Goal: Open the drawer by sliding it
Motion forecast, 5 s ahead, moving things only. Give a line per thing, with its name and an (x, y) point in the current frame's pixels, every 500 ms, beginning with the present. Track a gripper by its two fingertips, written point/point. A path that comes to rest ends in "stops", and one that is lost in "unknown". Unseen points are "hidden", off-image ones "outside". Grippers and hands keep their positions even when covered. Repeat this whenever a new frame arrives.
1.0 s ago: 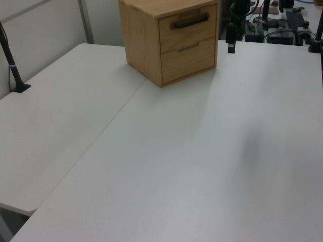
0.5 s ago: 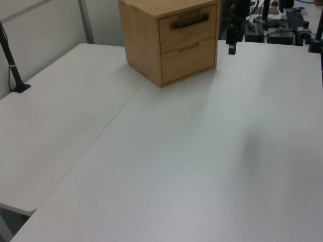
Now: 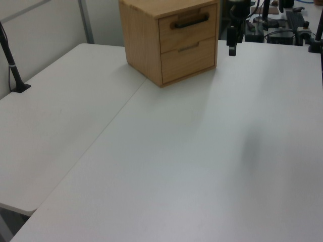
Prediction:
gripper: (239, 43)/(233, 56) (227, 35)/(228, 47) (212, 23)/(216, 38) (202, 16)/(208, 33) (195, 20)/(202, 37) (193, 20)/(199, 35) (191, 14)/(196, 26) (192, 18)/(194, 25) (192, 20)/(195, 27) (192, 22)/(194, 25) (194, 23)/(196, 26)

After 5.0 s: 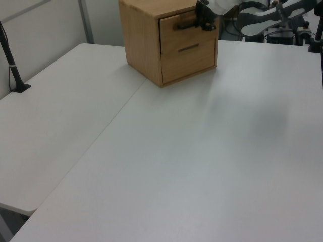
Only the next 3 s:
wooden drawer with black handle: (182, 26) (192, 31) (196, 33) stops
gripper: (195, 23)/(197, 27) (208, 29)/(210, 32) (213, 31)/(215, 34) (210, 26)/(217, 39) (225, 27)/(233, 40) (243, 28)/(245, 39) (251, 30)/(247, 41)

